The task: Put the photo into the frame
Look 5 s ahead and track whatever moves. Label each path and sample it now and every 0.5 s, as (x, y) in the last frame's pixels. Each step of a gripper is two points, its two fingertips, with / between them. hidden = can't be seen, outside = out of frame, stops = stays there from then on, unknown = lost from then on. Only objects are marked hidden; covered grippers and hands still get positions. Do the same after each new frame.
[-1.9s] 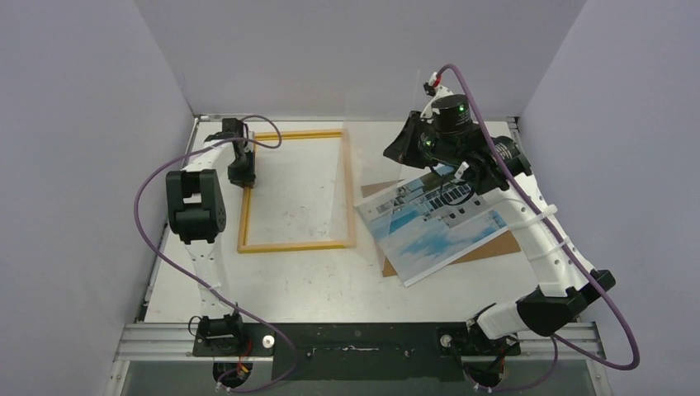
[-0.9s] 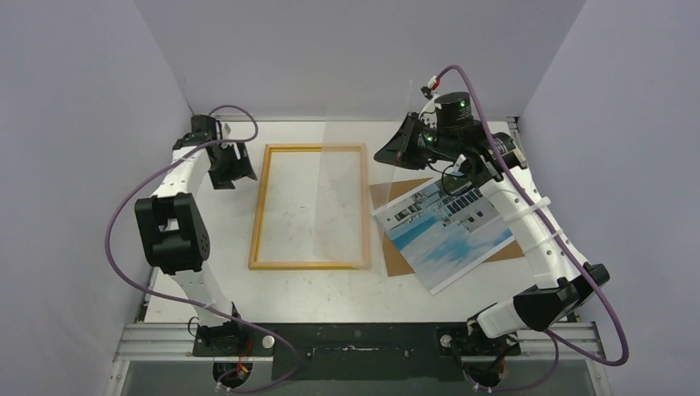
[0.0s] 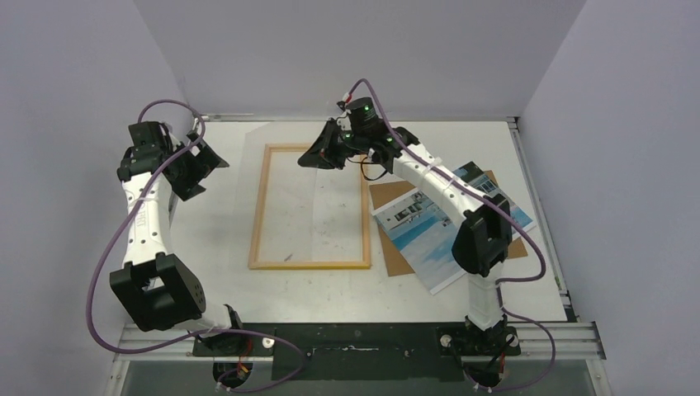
clear glazing sheet: (280, 189) (293, 197) (305, 199) (311, 201) stops
robot's left gripper: (205, 187)/(227, 164) (209, 204)/(232, 180) (221, 211)/(241, 188) (235, 218)/(251, 196) (244, 210)/(254, 196) (249, 208)/(256, 198) (252, 208)/(258, 199) (253, 206)/(258, 200) stops
robot's right gripper: (300, 161)/(301, 162) (313, 176)/(315, 177) (335, 180)/(336, 181) (338, 190)/(339, 191) (335, 182)/(337, 183) (337, 182)/(339, 182) (340, 182)/(341, 182) (336, 177)/(337, 178) (331, 170)/(332, 171) (331, 170)/(332, 171) (329, 173)/(335, 178)

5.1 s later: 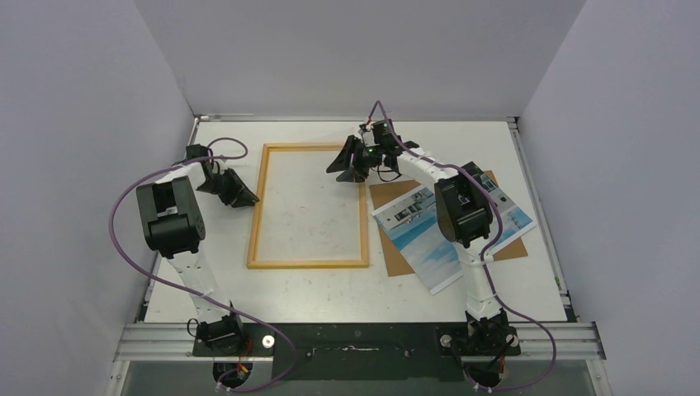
robot's left gripper: (255, 203)/(259, 199) (253, 205)/(258, 200) (253, 207)/(258, 201) (254, 207)/(259, 201) (254, 207)/(260, 201) (254, 207)/(260, 201) (254, 207)/(260, 201) (254, 208)/(260, 201) (250, 206)/(260, 197) (223, 188)/(247, 171) (201, 184)/(226, 163)
robot's right gripper: (327, 172)/(336, 179) (331, 179)/(345, 189) (338, 187)/(353, 195) (343, 189)/(349, 192) (337, 187)/(349, 193) (341, 189)/(357, 195) (347, 189)/(364, 195) (354, 183)/(371, 187) (357, 192)/(375, 195) (372, 192)/(392, 195) (399, 202)/(419, 201)

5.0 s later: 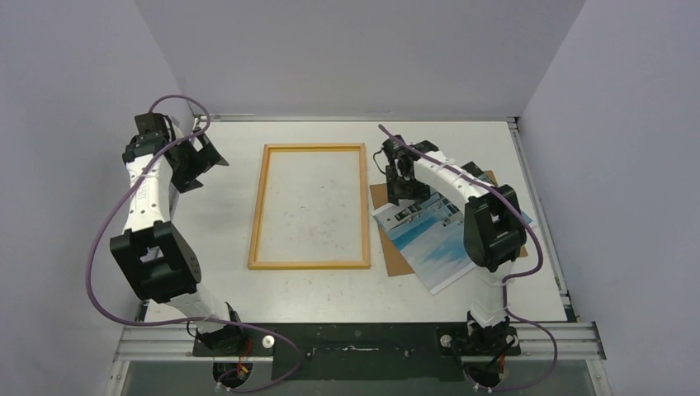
photo of building and sky: (453, 222) (453, 222) (453, 222) (453, 222) (453, 222) (454, 222) (454, 221) (449, 219) (436, 215) (424, 212) (421, 211)
robot's left gripper: (202, 184)/(227, 163) (217, 189)/(237, 167) (219, 188)/(239, 167) (220, 187)/(239, 166) (221, 186)/(240, 165) (227, 185)/(245, 165) (235, 186)/(254, 167) (243, 186)/(263, 168) (296, 195)/(316, 185) (338, 197)/(354, 195) (357, 196)/(369, 196)
robot's right gripper: (399, 204)/(418, 202) (376, 218)/(394, 206) (373, 227)/(388, 214) (375, 222)/(388, 211) (376, 218)/(384, 212) (377, 215)/(380, 213) (377, 214)/(379, 213) (379, 202)/(381, 201) (367, 166)/(369, 166) stops

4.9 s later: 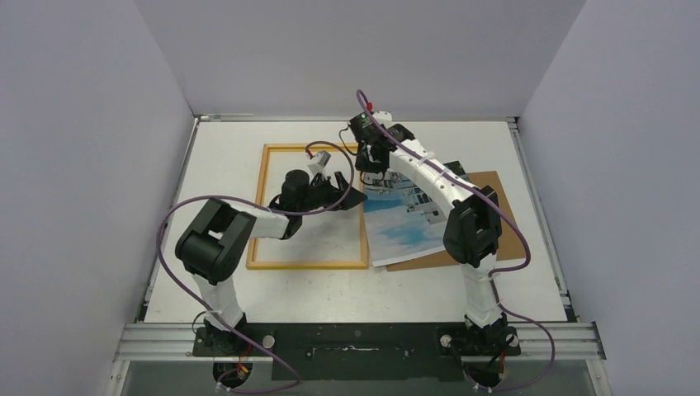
photo of building and sky: (421, 211) (420, 209) (410, 202) (378, 176) (361, 175) (348, 179) (344, 182) (340, 182) (335, 179) (328, 166) (320, 153)
robot's left gripper: (353, 196)/(367, 196) (367, 193)/(369, 193) (356, 182)/(357, 182) (330, 150)/(331, 149) (312, 140)/(313, 139) (305, 141)/(306, 140) (300, 141)/(301, 139) (296, 142)/(297, 140) (279, 136)/(285, 122) (226, 118)/(239, 106) (211, 154)/(226, 140)
robot's right gripper: (364, 170)/(366, 170) (365, 166)/(368, 167) (373, 156)/(392, 167) (388, 131)/(410, 140) (356, 194)/(376, 175) (330, 229)/(343, 203) (330, 223)/(346, 202) (344, 208)/(347, 204) (350, 181)/(352, 179) (338, 132)/(341, 130) (320, 128)/(322, 127)

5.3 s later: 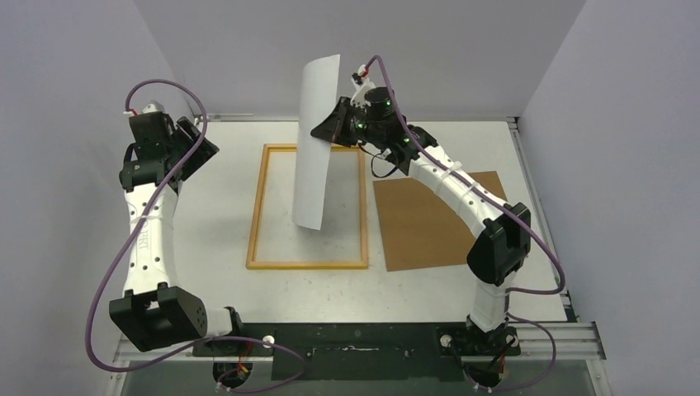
photo of building and sky: (315, 144) (316, 186) (320, 211) (318, 205) (313, 201) stops
robot's left gripper: (200, 162)/(216, 148) (218, 179)/(232, 166) (233, 192)/(246, 180) (241, 200)/(253, 189) (249, 207)/(257, 199) (253, 208)/(260, 202) (254, 208)/(261, 202) (251, 204)/(261, 195) (241, 192)/(256, 181) (208, 183)/(235, 165) (206, 184)/(228, 161)
robot's right gripper: (313, 132)/(315, 132) (336, 163)/(337, 164) (351, 194)/(353, 195) (348, 189)/(350, 190) (340, 184)/(342, 185) (335, 188)/(337, 189) (331, 186)/(341, 191) (338, 186)/(353, 193) (370, 167)/(388, 174) (456, 166)/(475, 178) (497, 207)/(519, 224)

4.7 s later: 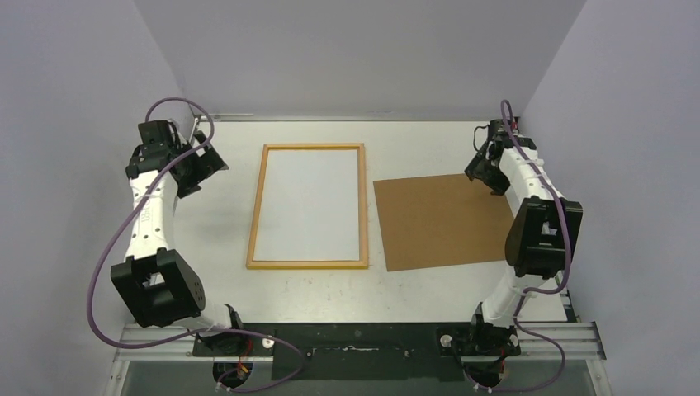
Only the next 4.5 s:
robot's left gripper: (199, 187)/(226, 166) (259, 178)/(280, 162) (352, 211)/(374, 210) (365, 225)/(391, 227) (369, 245)/(395, 245) (374, 244)/(398, 242) (375, 250)/(400, 245) (382, 252)/(404, 247) (382, 243)/(403, 239) (377, 236)/(397, 232)
robot's right gripper: (474, 181)/(493, 193) (509, 222)/(531, 242) (513, 219)/(534, 239) (514, 229)/(531, 251) (512, 237)/(526, 261) (512, 238)/(526, 261) (512, 238)/(526, 261) (512, 237)/(527, 260) (513, 232)/(527, 256) (506, 242)/(521, 265)

